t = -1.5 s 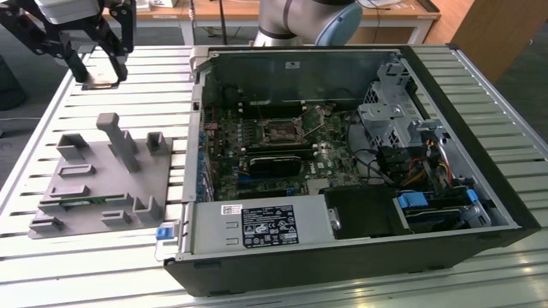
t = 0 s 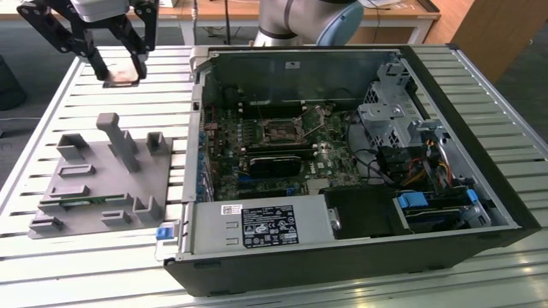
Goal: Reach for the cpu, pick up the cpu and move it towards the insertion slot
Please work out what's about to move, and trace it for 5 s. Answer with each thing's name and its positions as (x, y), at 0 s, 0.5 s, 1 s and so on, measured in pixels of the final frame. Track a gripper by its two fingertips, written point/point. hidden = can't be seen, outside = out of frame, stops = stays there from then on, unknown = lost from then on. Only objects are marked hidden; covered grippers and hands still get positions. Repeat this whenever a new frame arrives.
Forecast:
square silver CPU: (121, 76) (130, 75) (140, 74) (150, 73) (162, 71) (175, 68) (188, 66) (199, 63) (209, 60) (219, 58) (229, 60)
gripper: (144, 71)/(110, 72) (151, 71)/(117, 72) (159, 70)/(125, 71) (171, 69)/(138, 70) (185, 68)/(152, 69) (198, 66)/(166, 67) (210, 63)/(178, 64) (219, 59)/(188, 60) (228, 56)/(198, 57) (238, 56)/(209, 57) (247, 57)/(218, 58)

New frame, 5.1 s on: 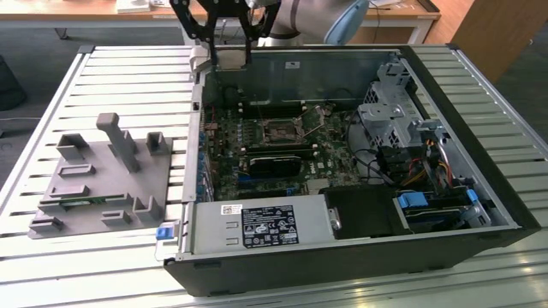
square silver CPU: (231, 60) (240, 60) (250, 60) (259, 59) (269, 59) (276, 59) (281, 59) (285, 59) stops
gripper: (249, 57)/(220, 58) (258, 58)/(229, 59) (267, 58)/(239, 59) (277, 58)/(249, 58) (285, 57)/(258, 58) (294, 57)/(267, 57) (299, 57)/(272, 57) stops

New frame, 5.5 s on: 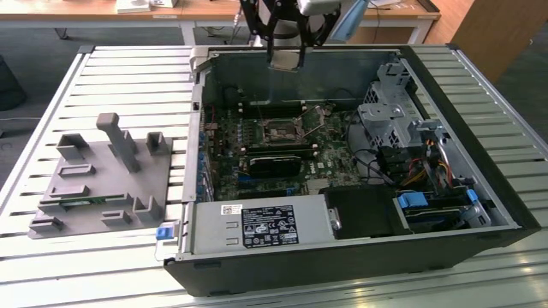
square silver CPU: (285, 61) (285, 61) (284, 62) (284, 63) (284, 64) (284, 66) (284, 67) (283, 69) stops
gripper: (301, 61)/(274, 57) (301, 62)/(275, 57) (301, 63)/(275, 57) (301, 65)/(276, 57) (300, 66)/(277, 58) (300, 69)/(277, 59) (299, 71)/(278, 60) (298, 73)/(279, 62) (298, 76)/(280, 63) (297, 78)/(281, 64) (296, 80)/(282, 66)

